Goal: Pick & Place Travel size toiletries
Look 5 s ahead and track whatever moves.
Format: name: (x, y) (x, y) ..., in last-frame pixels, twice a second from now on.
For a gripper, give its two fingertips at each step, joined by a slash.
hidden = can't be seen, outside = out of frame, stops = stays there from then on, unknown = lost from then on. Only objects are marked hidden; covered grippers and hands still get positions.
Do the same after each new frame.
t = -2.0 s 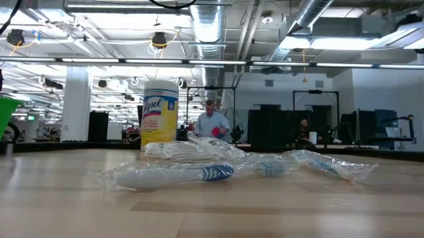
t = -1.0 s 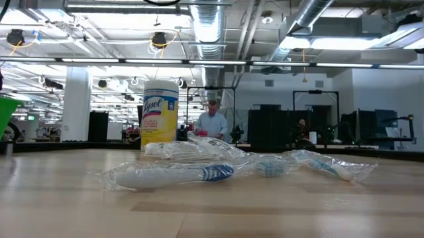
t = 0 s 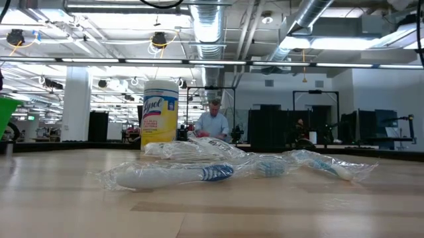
robot's left gripper: outside outside outside outside outside outside outside outside outside outside (234, 2)/outside
robot's right gripper: outside outside outside outside outside outside outside outside outside (416, 8)/(416, 8) outside

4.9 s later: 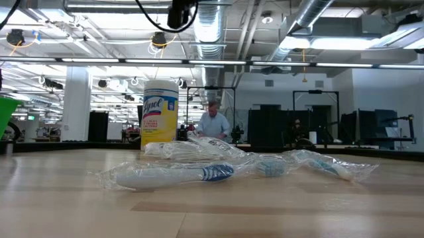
white wrapped packet with black lettering: (217, 146) (217, 146) (217, 146) (217, 146) (217, 146) (217, 146) (218, 147) (220, 147) (223, 147) (225, 129) (223, 50)
robot's left gripper: outside (233, 36)/(242, 12) (204, 80)/(211, 72) (192, 107)/(204, 99) (201, 127)/(222, 113) (211, 140)/(231, 126) (209, 144)/(229, 131) (214, 150)/(234, 136) (221, 154)/(237, 142) (233, 140)/(235, 139) (227, 53)/(227, 51)

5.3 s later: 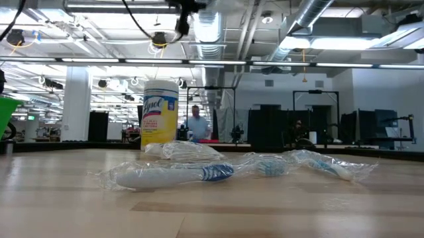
robot's left gripper: (221, 3)/(221, 2) outside outside outside outside outside outside outside outside outside outside

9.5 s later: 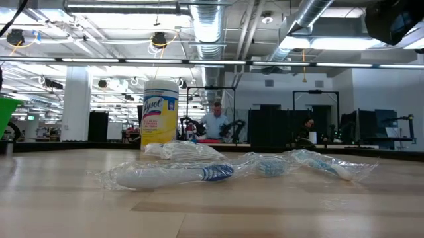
clear bag of cotton swabs: (191, 152) (191, 152) (191, 152) (191, 152) (191, 152) (191, 152) (191, 152) (191, 152) (196, 151) (203, 149) (203, 150)
robot's left gripper: outside outside outside outside outside (201, 56)/(207, 40) (170, 97)/(173, 91) (180, 128)/(180, 128) (182, 154)/(182, 154) (191, 140)/(191, 140) (189, 142)/(189, 142)
robot's right gripper: outside outside outside outside outside outside outside outside outside (258, 0)/(257, 1) (265, 79)/(258, 88)

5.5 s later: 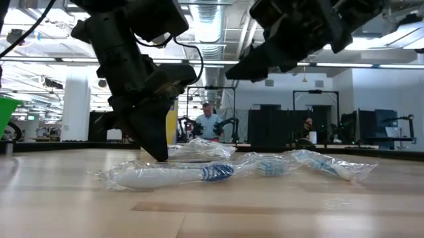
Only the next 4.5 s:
robot's left gripper: (163, 162)/(163, 162) (160, 167)/(160, 167) (160, 169)/(160, 169) (185, 131)/(185, 131) (179, 144)/(179, 144) (175, 154)/(175, 154) (171, 166)/(171, 166) (182, 154)/(182, 154) (188, 145)/(188, 145) (185, 152)/(185, 152)
robot's right gripper: (239, 67)/(226, 78) (245, 113)/(230, 114) (245, 116)/(227, 114) (253, 128)/(235, 124) (254, 134)/(236, 129) (251, 147)/(233, 140) stops

